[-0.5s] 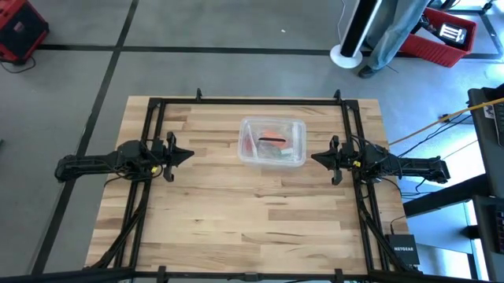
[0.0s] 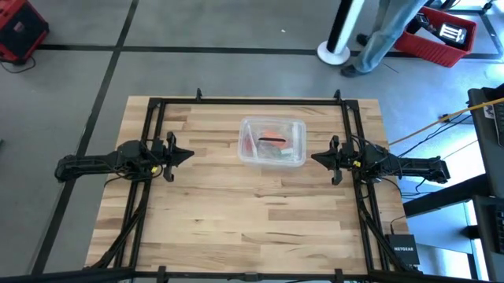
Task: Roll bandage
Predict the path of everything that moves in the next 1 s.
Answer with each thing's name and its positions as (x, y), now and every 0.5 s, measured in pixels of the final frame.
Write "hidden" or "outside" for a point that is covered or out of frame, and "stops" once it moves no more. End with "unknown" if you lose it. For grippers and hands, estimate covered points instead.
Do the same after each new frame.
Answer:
white tower fan: (342, 31) (320, 31) (318, 31)

